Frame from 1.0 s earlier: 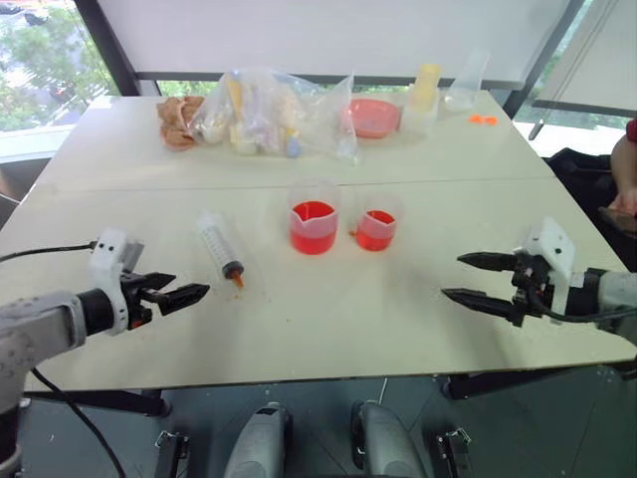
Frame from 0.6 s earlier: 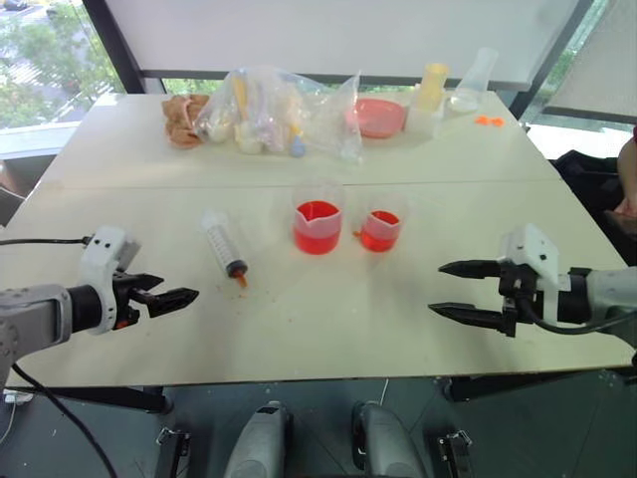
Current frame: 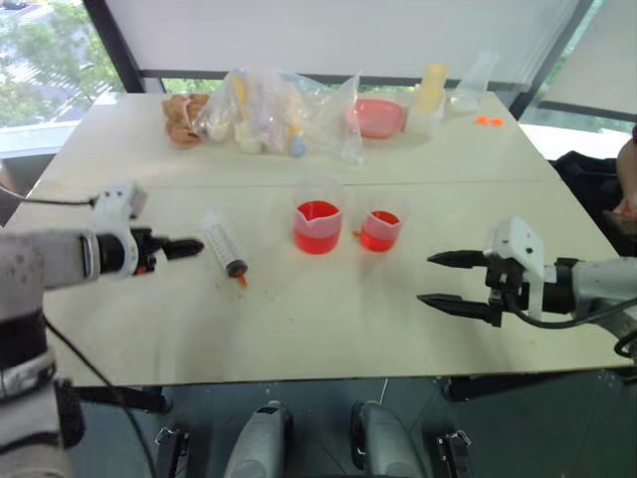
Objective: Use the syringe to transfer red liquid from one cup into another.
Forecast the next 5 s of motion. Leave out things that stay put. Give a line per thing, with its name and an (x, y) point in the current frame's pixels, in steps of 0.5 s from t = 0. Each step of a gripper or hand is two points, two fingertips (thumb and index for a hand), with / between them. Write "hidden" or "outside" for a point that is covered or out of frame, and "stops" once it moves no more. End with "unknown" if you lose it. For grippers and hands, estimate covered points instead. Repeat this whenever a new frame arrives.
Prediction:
clear syringe with orange tip: (224, 247) (224, 247) (214, 250) (229, 155) (334, 133) (332, 144) (335, 116) (332, 132) (329, 148) (327, 161) (331, 166)
left gripper: (205, 245)/(179, 241) (239, 234)/(214, 242) (220, 234)/(202, 242) (237, 130)/(218, 132) (362, 119)/(332, 104) (360, 135)/(327, 118) (362, 99)/(327, 86) (358, 118)/(325, 103) (353, 138)/(323, 121) (350, 156)/(321, 137) (354, 162)/(326, 145)
right gripper: (426, 259)/(416, 297) (388, 228)/(387, 280) (378, 242)/(379, 296) (411, 194)/(403, 244) (469, 3)/(423, 51) (411, 38)/(374, 85) (408, 40)/(372, 88) (385, 60)/(359, 95) (361, 80)/(347, 102) (341, 104)/(339, 113) (346, 107)/(344, 116)

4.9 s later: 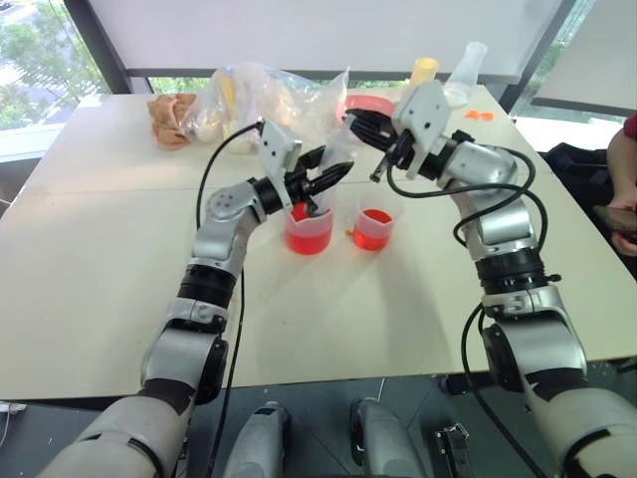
clear syringe with orange tip: (331, 167) (331, 159) (318, 109) (396, 115) (410, 134) (407, 144) (409, 151) (411, 156) (424, 116) (291, 49) (229, 132)
left gripper: (354, 162)/(326, 145) (352, 161)/(323, 145) (339, 102)/(306, 91) (422, 110)/(386, 97) (435, 130)/(402, 115) (433, 139)/(400, 123) (436, 146)/(404, 128) (440, 148)/(408, 131) (454, 102)/(415, 90) (306, 19)/(278, 16) (240, 101)/(214, 96)
right gripper: (345, 111)/(343, 118) (349, 95)/(345, 105) (439, 62)/(398, 99) (514, 18)/(453, 64) (503, 18)/(442, 67) (478, 42)/(435, 80) (452, 71)/(434, 93) (438, 90)/(435, 101) (470, 103)/(436, 126) (412, 155)/(389, 194) (352, 200)/(342, 243)
human hand: (607, 206)/(627, 227) (609, 207)/(628, 229) outside outside outside outside outside (620, 211)/(634, 228) (621, 207)/(635, 222) (610, 203)/(628, 215) (604, 205)/(625, 215)

